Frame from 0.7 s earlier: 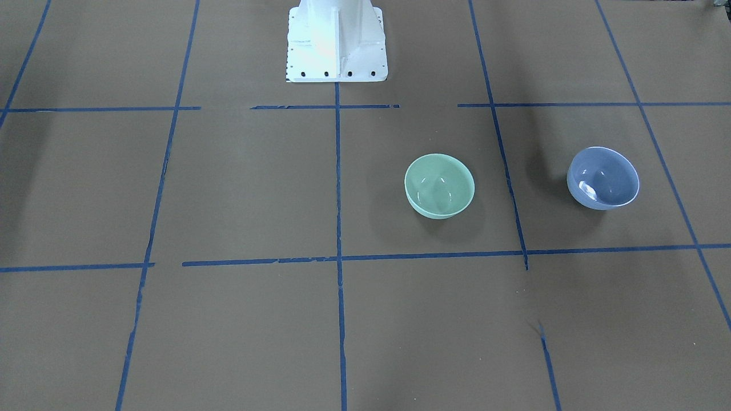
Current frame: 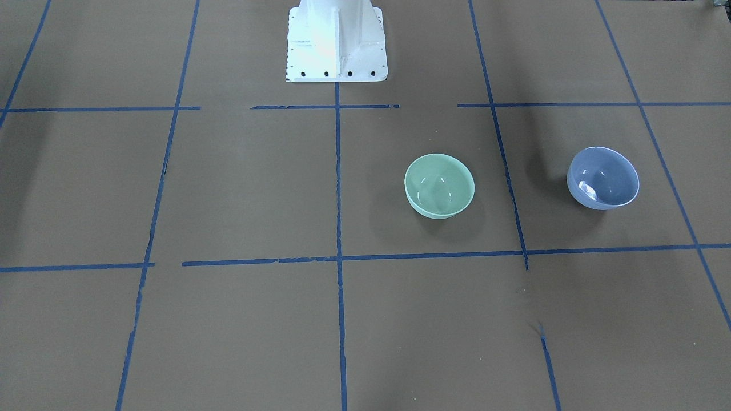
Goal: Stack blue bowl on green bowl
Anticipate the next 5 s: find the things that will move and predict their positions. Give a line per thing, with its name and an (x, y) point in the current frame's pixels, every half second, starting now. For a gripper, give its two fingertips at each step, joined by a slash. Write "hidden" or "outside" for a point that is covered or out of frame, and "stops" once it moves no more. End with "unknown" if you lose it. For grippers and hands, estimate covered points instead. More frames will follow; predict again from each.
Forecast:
blue bowl: (603, 178) (603, 178) (603, 178) (603, 178) (603, 178) (603, 178) (601, 175) (602, 160) (597, 138) (556, 132) (514, 126)
robot's left gripper: outside outside (691, 174)/(653, 170) (660, 179)/(623, 177) (651, 183)/(615, 180) (639, 183)/(606, 179) (631, 183)/(612, 181) (623, 168)/(621, 168) (647, 139)/(645, 139) (658, 118)/(655, 118) (556, 121)/(554, 121)

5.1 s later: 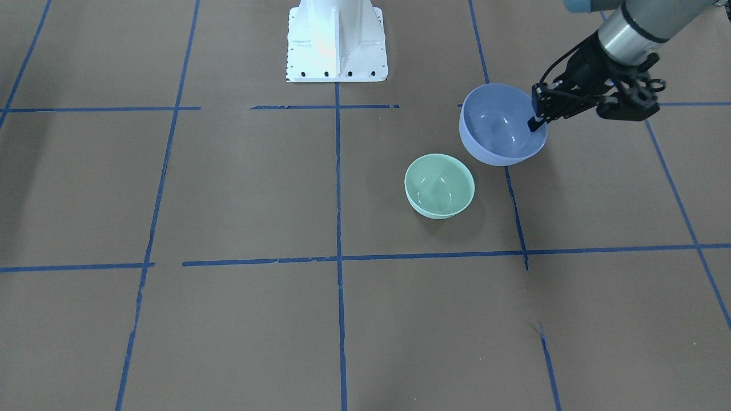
blue bowl: (503, 124) (464, 154) (448, 167) (447, 170) (444, 174) (441, 179) stops
robot's left gripper: (533, 129)/(531, 129) (487, 163)/(485, 163) (475, 169)/(474, 169) (478, 169)/(476, 169) (482, 170)/(471, 170) (493, 163)/(457, 162) (542, 177)/(500, 170) (685, 185)/(634, 174) outside outside outside

